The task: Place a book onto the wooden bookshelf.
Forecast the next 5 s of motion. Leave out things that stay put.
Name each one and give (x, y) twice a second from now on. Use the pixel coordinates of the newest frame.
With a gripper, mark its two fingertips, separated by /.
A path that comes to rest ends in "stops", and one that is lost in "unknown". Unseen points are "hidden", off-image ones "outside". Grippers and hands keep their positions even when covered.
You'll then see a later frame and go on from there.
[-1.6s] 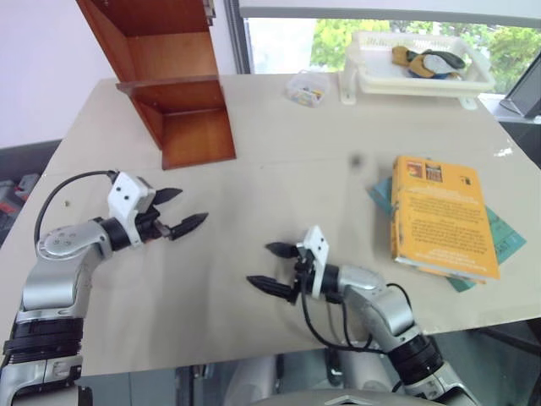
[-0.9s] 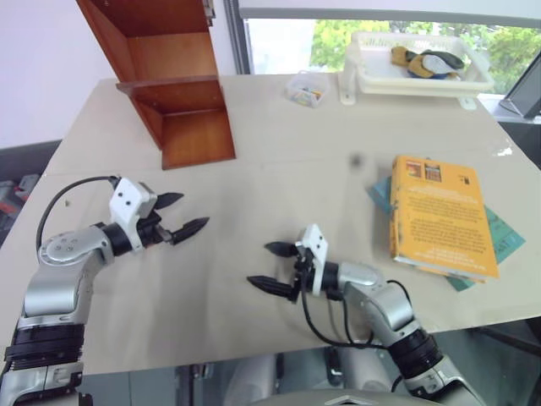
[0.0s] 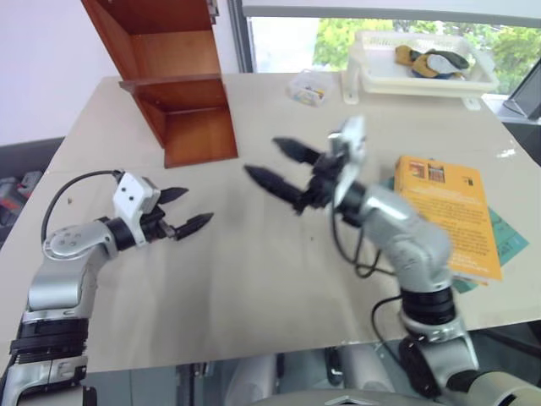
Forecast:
thick orange book: (441, 217) (438, 216) (435, 214) (425, 213) (407, 214) (405, 214) (384, 214) (357, 231) (349, 245) stops
teal book: (445, 221) (441, 219) (438, 217) (436, 217) (436, 216) (434, 216) (413, 215) (390, 224) (380, 234) stops
left gripper: (188, 189)/(214, 214) (207, 192)/(224, 227) (226, 194)/(234, 239) (231, 194)/(235, 244) (229, 194)/(234, 245) (228, 196)/(233, 246) (228, 195)/(232, 246) (227, 195)/(232, 245) (227, 192)/(232, 243) (229, 192)/(236, 236) (245, 207)/(249, 238)
right gripper: (272, 140)/(243, 167) (364, 160)/(348, 179) (456, 180)/(452, 191) (479, 191)/(474, 201) (469, 188)/(456, 201) (495, 194)/(496, 201) (463, 200)/(465, 207) (427, 193)/(430, 200) (423, 202)/(426, 209) (438, 209)/(440, 215) (464, 214)/(465, 230)

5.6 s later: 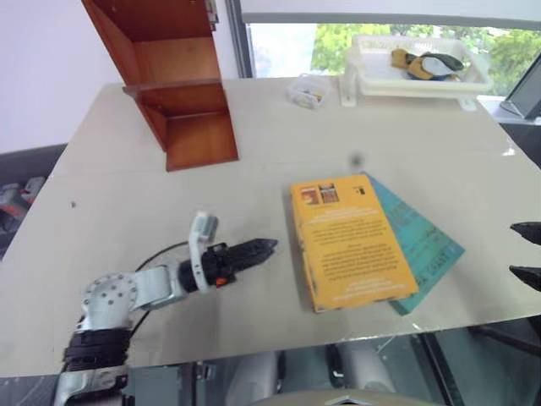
thick orange book: (351, 241) (356, 242) (357, 234) (325, 174) (328, 95) (324, 55) (297, 40) (265, 44) (237, 52) (209, 60) (191, 65)
teal book: (385, 236) (390, 238) (390, 238) (393, 240) stops
left gripper: (277, 242)/(274, 251) (314, 244)/(307, 256) (330, 243)/(322, 251) (307, 198)/(301, 206) (296, 115)/(298, 128) (286, 59)/(292, 76) (272, 34)/(276, 53) (252, 31)/(254, 52) (230, 38)/(232, 60) (208, 44)/(210, 68) (190, 48)/(197, 85)
right gripper: (510, 227)/(509, 268) (510, 232)/(508, 274) (517, 231)/(513, 275) (523, 218)/(519, 259) (530, 196)/(534, 236) outside outside outside outside outside outside

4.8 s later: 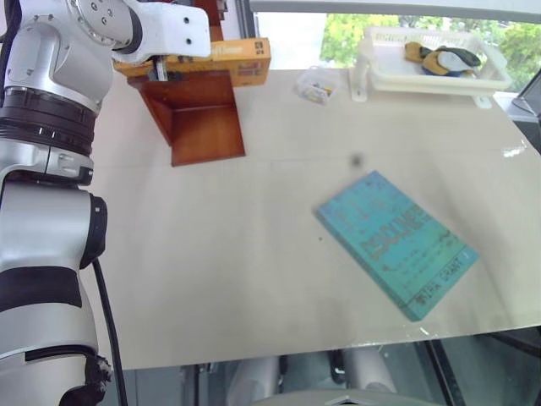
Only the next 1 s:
left gripper: (194, 48)/(197, 73) (182, 66)/(197, 100) (168, 96)/(198, 126)

